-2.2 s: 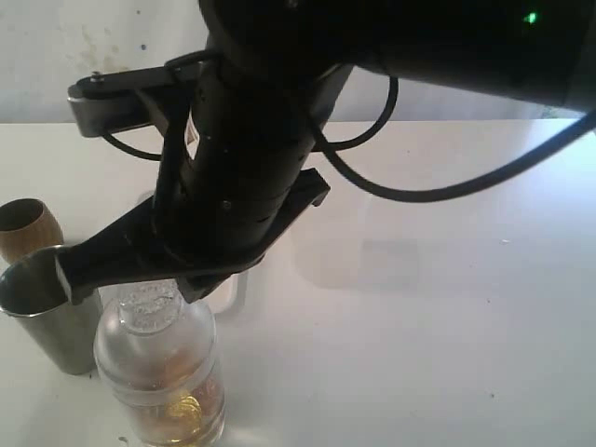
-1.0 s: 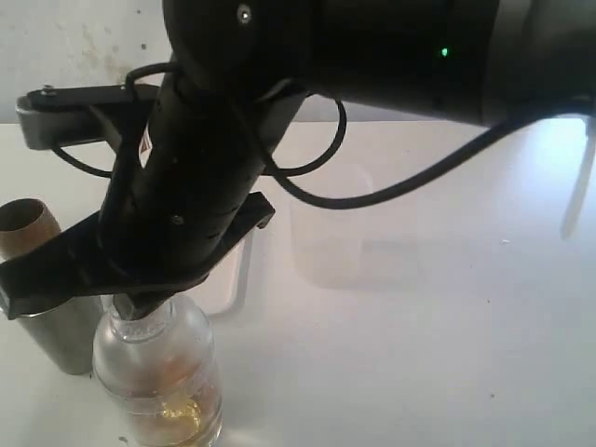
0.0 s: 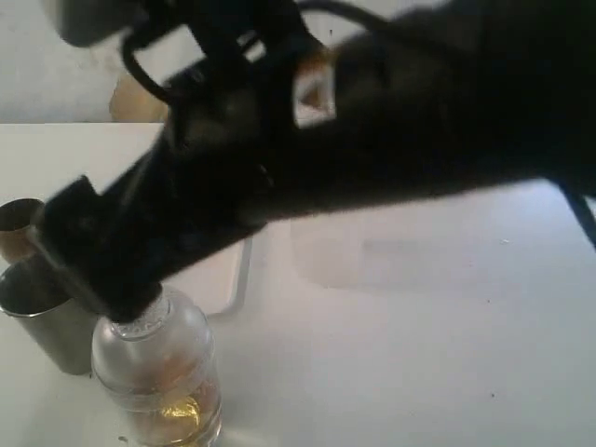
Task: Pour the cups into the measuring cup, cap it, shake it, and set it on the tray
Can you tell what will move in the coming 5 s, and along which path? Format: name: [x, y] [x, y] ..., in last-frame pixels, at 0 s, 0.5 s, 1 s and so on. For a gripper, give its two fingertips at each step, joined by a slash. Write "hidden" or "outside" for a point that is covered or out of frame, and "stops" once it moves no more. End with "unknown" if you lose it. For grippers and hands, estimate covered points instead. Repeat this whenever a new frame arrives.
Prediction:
clear shaker measuring cup with lid: [159, 369] [159, 369] [159, 369] [143, 371] [129, 372] [122, 371] [120, 365] [126, 332] [147, 217] [160, 173] [208, 150]
robot's right gripper: [43, 245]/[173, 147] [124, 434]/[223, 304] [145, 438]/[236, 333] outside/[204, 360] outside/[165, 348] [60, 440]/[147, 344] [58, 433]/[148, 340] [79, 400]/[159, 334] [90, 225]/[193, 171] [108, 226]/[205, 164] [136, 210]/[227, 151]

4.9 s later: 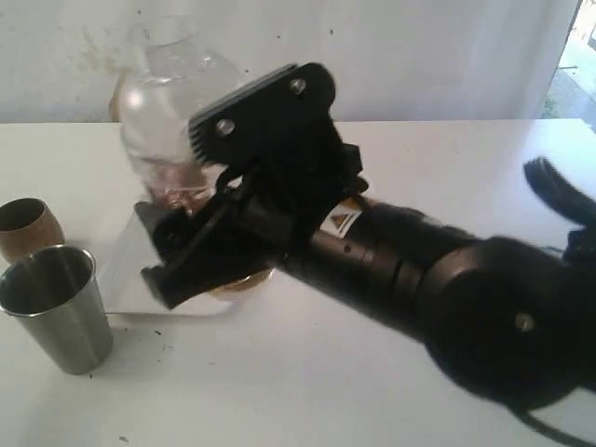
clear shaker measuring cup with lid: [194, 158] [267, 116] [369, 67] [458, 43] [472, 109] [457, 142] [446, 148] [439, 135] [434, 125] [431, 119] [430, 122]
robot's right gripper: [144, 212]/[236, 156] [199, 154]/[285, 124] [233, 111]/[324, 76] [426, 46]/[519, 13] [422, 160]/[488, 119] [423, 172]/[476, 120] [417, 175]/[450, 111] [423, 162]/[444, 93] [428, 148]/[432, 79] [433, 139]/[426, 71] [432, 142]/[422, 78]

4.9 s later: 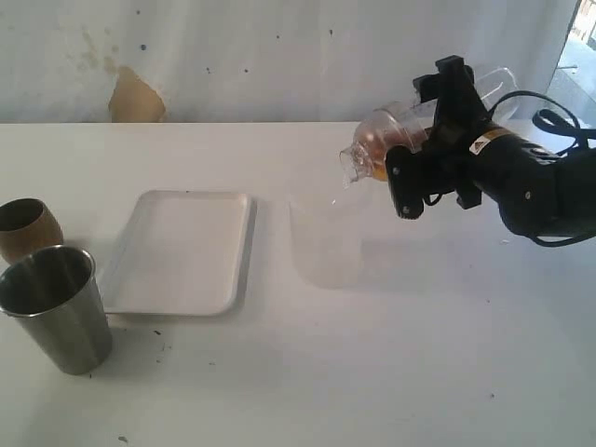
clear shaker measuring cup with lid: [429, 125] [433, 112] [432, 99] [432, 87] [431, 75] [426, 71] [421, 69] [417, 71] stops
robot's right gripper: [432, 145]/[421, 82] [436, 133]/[423, 70] [436, 116]/[422, 53] [435, 99]/[417, 38] [434, 94]/[415, 32] [432, 90]/[412, 29] [423, 85]/[400, 27] [419, 84]/[394, 28] stops

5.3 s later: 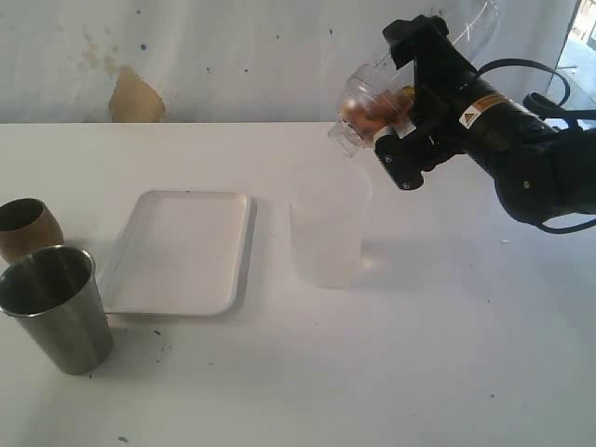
clear shaker measuring cup with lid: [416, 71] [412, 73] [408, 75] [391, 85] [374, 92] [371, 85] [371, 70] [368, 58] [358, 60] [346, 74] [344, 77]
robot's right gripper: [418, 86]/[393, 30] [418, 86]/[394, 29] [417, 88]/[391, 32] [395, 91]/[359, 46] [376, 97]/[334, 63] [398, 71]/[365, 22] [381, 66]/[342, 26] [377, 54]/[335, 22] [362, 54]/[317, 33] [351, 64]/[304, 53] [346, 69]/[299, 63]

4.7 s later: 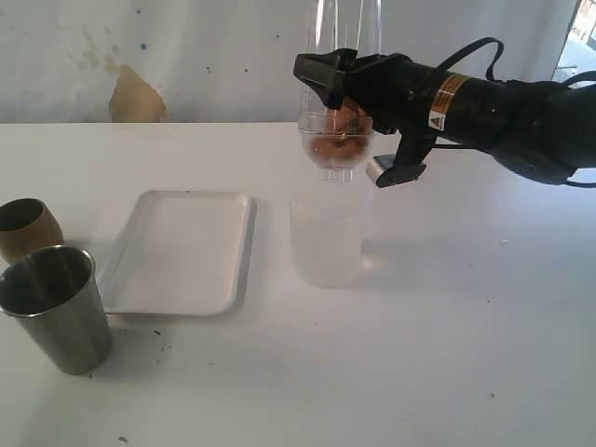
clear shaker measuring cup with lid: [341, 82] [346, 75] [389, 37] [433, 0] [433, 0] hidden [445, 0] [428, 0] [287, 0] [157, 68] [154, 162]
robot's right gripper: [346, 69]/[299, 63] [352, 63]/[305, 51] outside outside outside outside outside outside outside [105, 73]/[178, 49] [109, 191]/[171, 159]

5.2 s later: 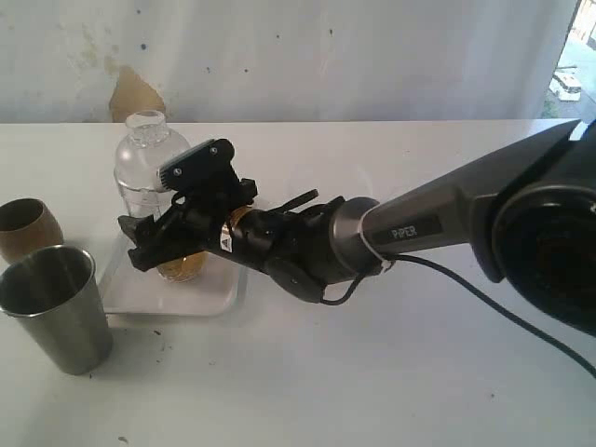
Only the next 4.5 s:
robot's right gripper: [125, 221]/[182, 188] [131, 213]/[189, 185] [130, 213]/[189, 185] [130, 213]/[189, 185] [125, 226]/[187, 190] [115, 216]/[184, 175] [93, 142]/[174, 102] [170, 32]/[174, 31] [279, 62]/[279, 62] [370, 113]/[370, 113]

